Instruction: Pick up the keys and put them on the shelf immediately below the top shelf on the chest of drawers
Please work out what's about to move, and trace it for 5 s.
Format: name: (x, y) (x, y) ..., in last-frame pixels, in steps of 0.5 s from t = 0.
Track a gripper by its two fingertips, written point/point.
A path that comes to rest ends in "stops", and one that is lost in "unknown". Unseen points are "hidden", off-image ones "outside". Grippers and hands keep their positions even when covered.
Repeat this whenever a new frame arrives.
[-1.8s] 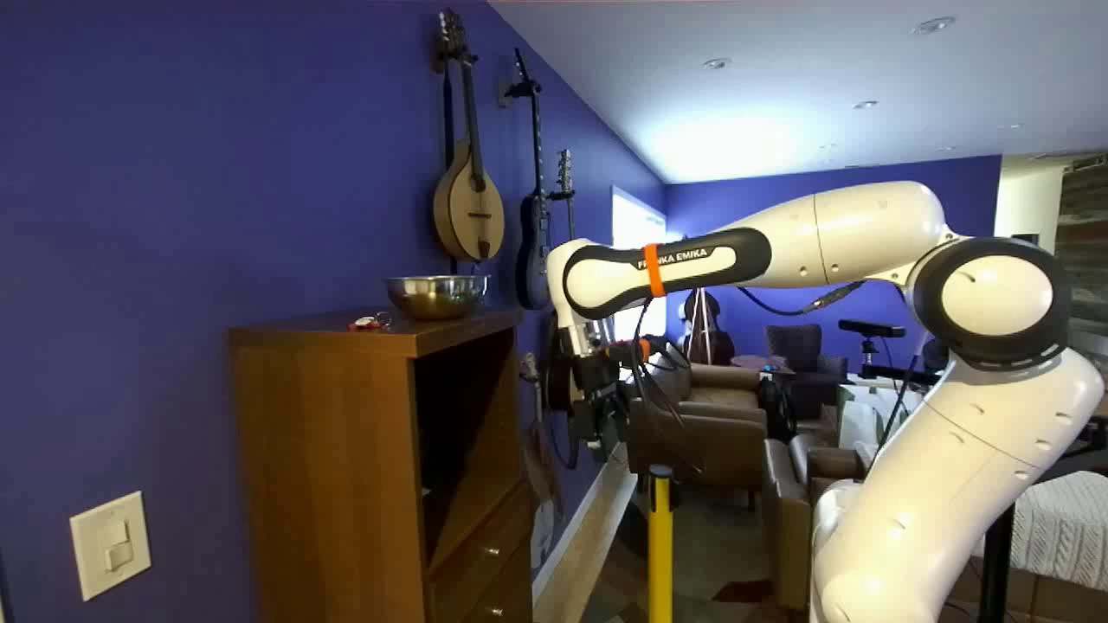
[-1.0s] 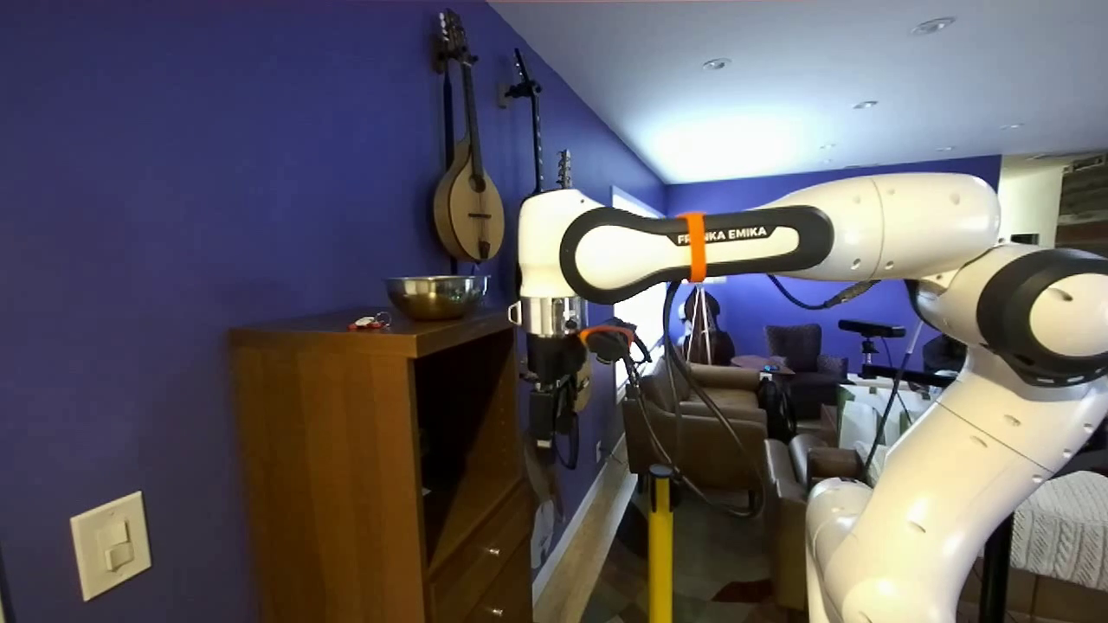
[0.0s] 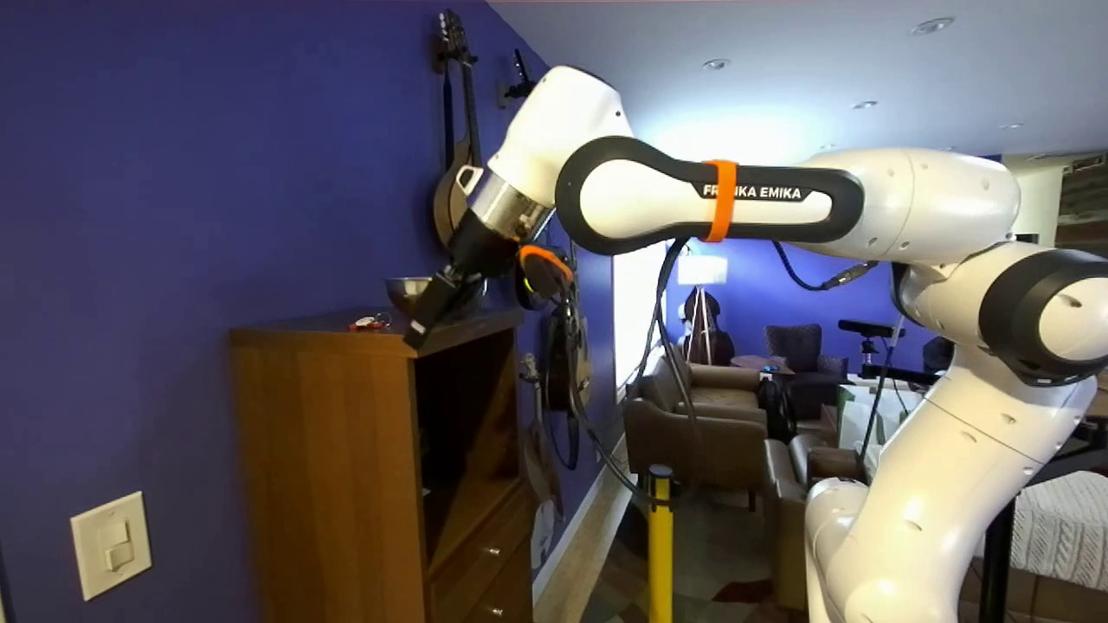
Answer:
gripper: (443, 322)/(413, 341) (417, 269)/(380, 284) (410, 282)/(372, 296) (401, 300)/(364, 309) (397, 303)/(363, 309) (399, 305)/(364, 311) (386, 313)/(360, 318) (365, 308)/(363, 308) (379, 303)/(363, 307) (397, 298)/(361, 310) (395, 312)/(370, 320)

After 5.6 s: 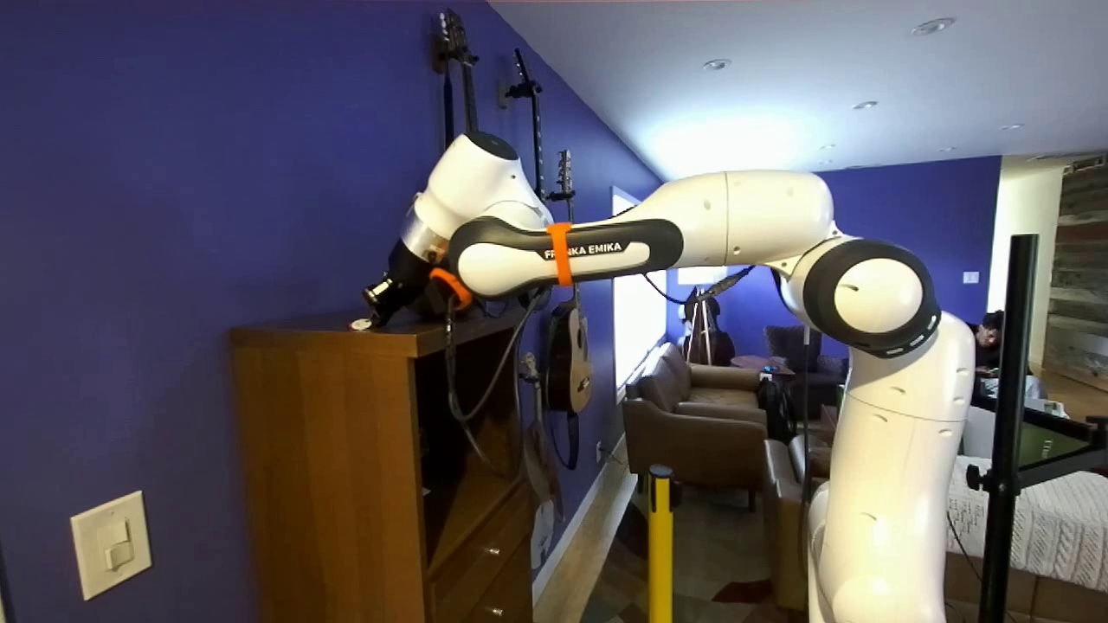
keys with red and white tags: (365, 324) (344, 331) (396, 370) (479, 417) (521, 441) (521, 445) (509, 456) (493, 464) (478, 469) (472, 475) (471, 478)
gripper: (380, 319)/(378, 319) (347, 301)/(345, 301) (393, 342)/(392, 342) (484, 395)/(483, 395) (523, 423)/(522, 423) (523, 428)/(522, 428) (512, 440)/(511, 440) (493, 448)/(492, 448) (478, 446)/(477, 447) (489, 445)/(470, 445) (511, 462)/(478, 470)

